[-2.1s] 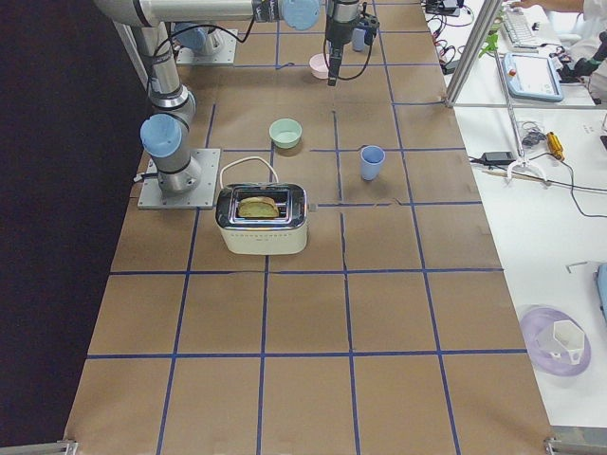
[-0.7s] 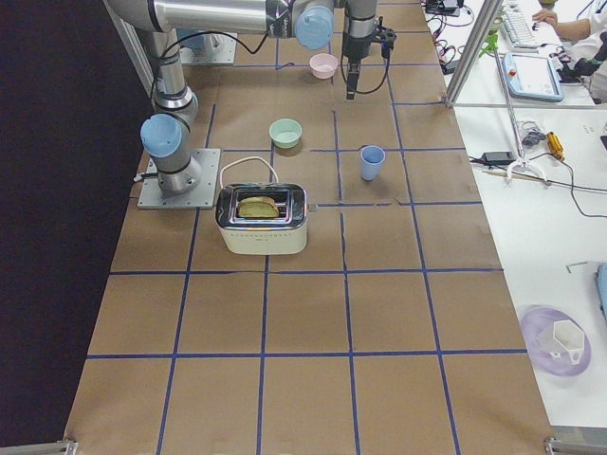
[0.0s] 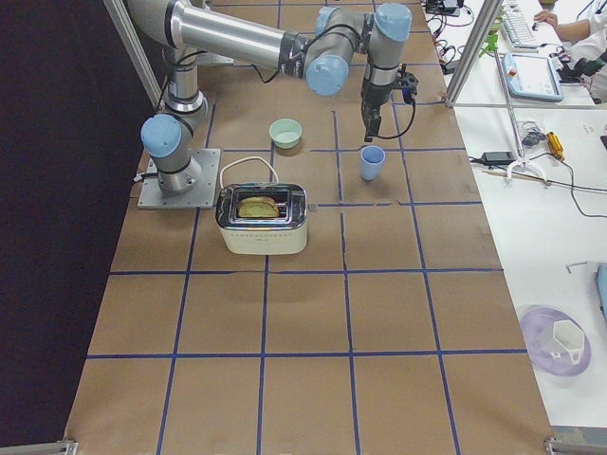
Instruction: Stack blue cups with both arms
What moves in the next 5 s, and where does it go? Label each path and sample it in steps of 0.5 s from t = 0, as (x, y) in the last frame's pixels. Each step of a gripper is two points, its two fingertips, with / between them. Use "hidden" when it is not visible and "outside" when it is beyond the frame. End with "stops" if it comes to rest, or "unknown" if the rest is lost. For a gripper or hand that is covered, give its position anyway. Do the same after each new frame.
blue cup: (372, 162) (372, 162) (372, 162) (372, 162) (372, 161) (373, 159) (373, 153) (372, 129) (371, 117) (372, 117) (376, 103)
blue cup: hidden (360, 35) (360, 35) (360, 35) (363, 40) (365, 46) (367, 55) (366, 75) (366, 88) (368, 93) (368, 94)
robot's left gripper: outside (352, 4)/(354, 16) (354, 17)/(356, 30) (357, 28)/(358, 39) (357, 34)/(357, 40) (362, 37)/(362, 37) (368, 57)/(369, 57) (368, 83)/(368, 83) (365, 86)/(366, 90) (363, 60)/(367, 73) (345, 14)/(345, 27)
robot's right gripper: (366, 119)/(368, 141) (374, 142)/(376, 164) (372, 154)/(374, 175) (372, 155)/(373, 176) (369, 160)/(370, 176) (370, 168)/(370, 170) (377, 156)/(377, 157) (375, 124)/(375, 126) (372, 119)/(372, 120) (373, 119)/(373, 120) (377, 111)/(377, 112)

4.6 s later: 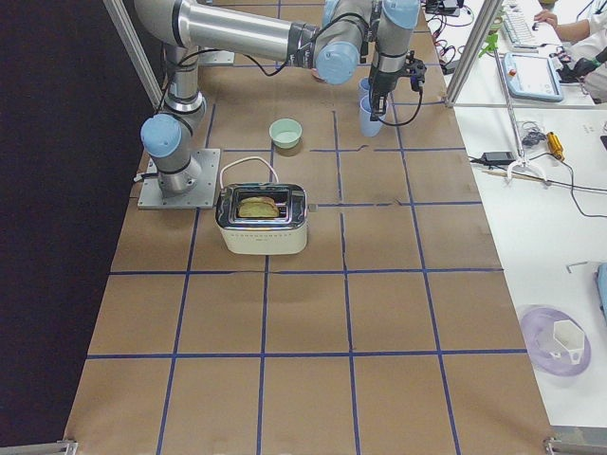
blue cup: (372, 117) (378, 98) (381, 83) (376, 76) (371, 70) (370, 74) (370, 80) stops
robot's left gripper: (360, 48)/(363, 62) (338, 2)/(338, 15) outside stops
robot's right gripper: (373, 118)/(373, 120) (378, 105)/(378, 106) (381, 75)/(381, 76) (373, 59)/(373, 59) (369, 68)/(368, 69) (368, 73)/(368, 74) (368, 77)/(367, 78) (370, 74)/(368, 82) (378, 60)/(375, 76) (368, 62)/(367, 80) (344, 67)/(343, 87)

